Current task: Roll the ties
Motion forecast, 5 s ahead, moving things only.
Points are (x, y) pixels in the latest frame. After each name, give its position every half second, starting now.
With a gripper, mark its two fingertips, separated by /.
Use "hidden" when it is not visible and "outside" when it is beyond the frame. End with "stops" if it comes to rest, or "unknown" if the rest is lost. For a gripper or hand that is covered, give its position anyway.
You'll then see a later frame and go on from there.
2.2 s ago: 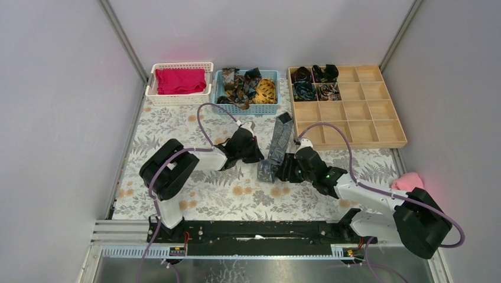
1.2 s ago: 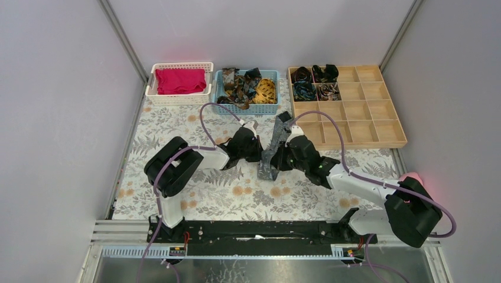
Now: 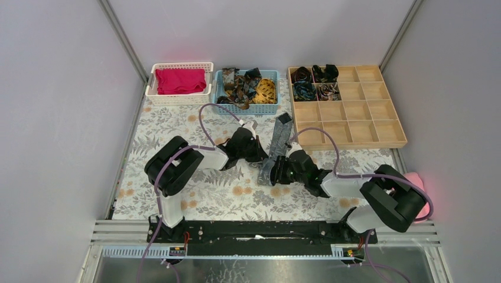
grey patterned tie: (275, 151) (272, 152) (269, 155) (268, 156) (268, 156) (269, 156) (269, 163) (269, 166) (268, 169) (271, 169) (276, 163)
robot's left gripper: (267, 156)/(267, 156) (252, 156)/(252, 156) (224, 150)/(224, 150) (220, 156)/(220, 156) (216, 155)/(216, 155) (215, 153)/(215, 153) (216, 155)/(216, 155) (228, 154)/(228, 154) (277, 137)/(277, 137) (273, 157)/(273, 157) (282, 138)/(282, 138)
robot's right gripper: (266, 176)/(270, 176) (258, 163)/(264, 163) (234, 171)/(240, 169) (234, 164)/(241, 161) (242, 173)/(246, 172) (246, 174)/(248, 173) (247, 201)/(249, 198) (252, 198)/(263, 188) (291, 166)/(291, 166) (311, 163)/(311, 163) (296, 168)/(296, 168)

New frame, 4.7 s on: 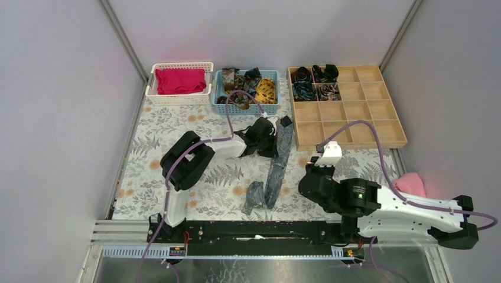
grey patterned tie: (272, 169) (273, 157) (262, 141) (259, 143) (258, 143) (258, 143) (263, 141) (267, 153) (269, 160) stops
robot's left gripper: (277, 154)/(277, 154) (276, 125)/(276, 125) (259, 113)/(259, 113) (234, 111)/(236, 111) (213, 112)/(216, 111) (214, 116)/(214, 116) (217, 123)/(217, 123) (233, 132)/(233, 132) (231, 132)/(231, 132) (208, 126)/(208, 126) (205, 128)/(205, 128)
robot's right gripper: (307, 165)/(307, 165) (294, 170)/(294, 170) (277, 171)/(289, 167) (248, 153)/(259, 147) (237, 162)/(247, 155) (243, 164)/(243, 163) (252, 164)/(252, 163) (260, 203)/(263, 200) (249, 197)/(260, 188) (232, 194)/(241, 185) (234, 189)/(241, 183)

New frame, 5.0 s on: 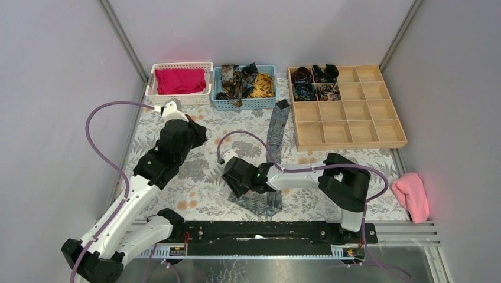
robot's left gripper: (205, 128)/(205, 128) (205, 128)/(205, 128) (205, 128)/(205, 128) (207, 129)/(207, 129) (219, 132)/(219, 132) (256, 149)/(256, 149) (263, 184)/(263, 184) (258, 173)/(258, 173) (255, 176)/(255, 176) stops
robot's right gripper: (234, 190)/(240, 184) (231, 188)/(239, 181) (231, 199)/(238, 193) (234, 198)/(234, 198) (253, 184)/(253, 184) (279, 187)/(279, 187) (288, 181)/(288, 181) (282, 179)/(282, 179) (279, 180)/(279, 180) (276, 182)/(279, 182) (272, 174)/(283, 172)

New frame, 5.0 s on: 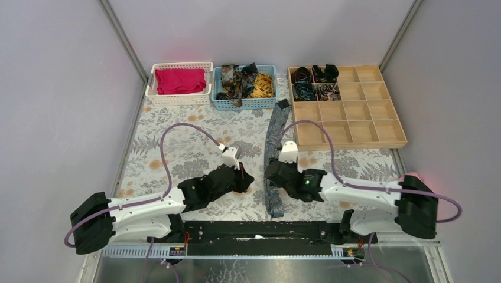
robot's left gripper: (254, 179)/(254, 179) (258, 214)/(258, 214) (263, 213)/(263, 213) (272, 215)/(272, 215) (251, 204)/(251, 204) (260, 190)/(260, 190) (258, 199)/(258, 199) (259, 192)/(259, 192) (264, 189)/(264, 189) (260, 182)/(260, 182) (266, 187)/(266, 187)
robot's right gripper: (272, 174)/(283, 172) (293, 191)/(293, 191) (284, 204)/(284, 204) (276, 209)/(276, 209) (284, 205)/(285, 204) (288, 196)/(289, 196) (289, 195)/(289, 195) (283, 186)/(283, 186) (275, 183)/(275, 183) (275, 183)/(275, 183) (285, 179)/(288, 179)

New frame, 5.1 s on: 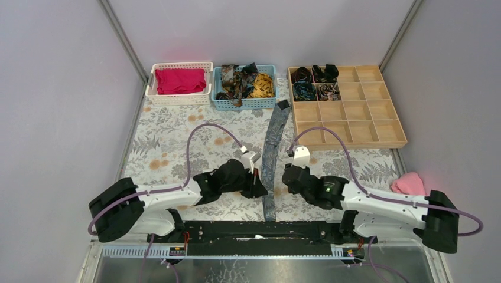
grey patterned tie: (272, 158) (272, 158) (272, 158) (272, 157) (272, 155) (270, 153) (268, 151) (267, 151) (266, 151) (264, 152) (262, 154)
robot's left gripper: (268, 192)/(268, 192) (273, 205)/(273, 205) (275, 204)/(275, 204) (274, 207)/(274, 207) (276, 206)/(276, 206) (268, 203)/(268, 203) (264, 200)/(264, 200) (260, 201)/(260, 201) (261, 202)/(261, 202) (253, 195)/(254, 196) (230, 166)/(233, 165)
robot's right gripper: (287, 179)/(291, 178) (286, 193)/(291, 191) (286, 196)/(291, 193) (277, 204)/(283, 199) (269, 221)/(279, 209) (265, 221)/(272, 208) (261, 220)/(266, 207) (259, 212)/(263, 200) (256, 208)/(259, 201) (252, 210)/(253, 207) (246, 215)/(247, 213)

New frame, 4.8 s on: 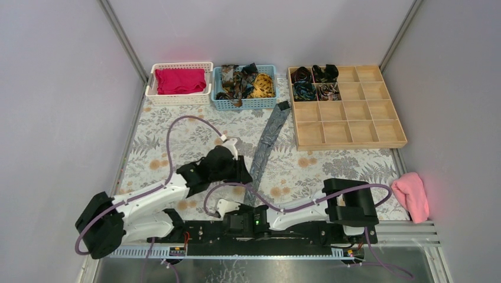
grey patterned tie: (263, 152) (260, 155) (258, 158) (256, 157) (257, 153) (255, 153) stops
robot's left gripper: (247, 179)/(253, 179) (220, 161)/(220, 161) (224, 162)/(224, 162) (212, 153)/(212, 153) (211, 153)/(211, 153) (212, 158)/(212, 158) (209, 157)/(209, 157) (213, 162)/(213, 162) (215, 164)/(215, 164) (218, 168)/(218, 168) (222, 162)/(222, 162)
robot's right gripper: (249, 213)/(250, 210) (243, 213)/(245, 211) (238, 213)/(239, 211) (233, 207)/(233, 206) (244, 179)/(245, 178) (239, 183)/(240, 182) (231, 187)/(232, 187) (223, 190)/(223, 190) (221, 188)/(221, 188) (225, 182)/(226, 182) (224, 183)/(225, 183)

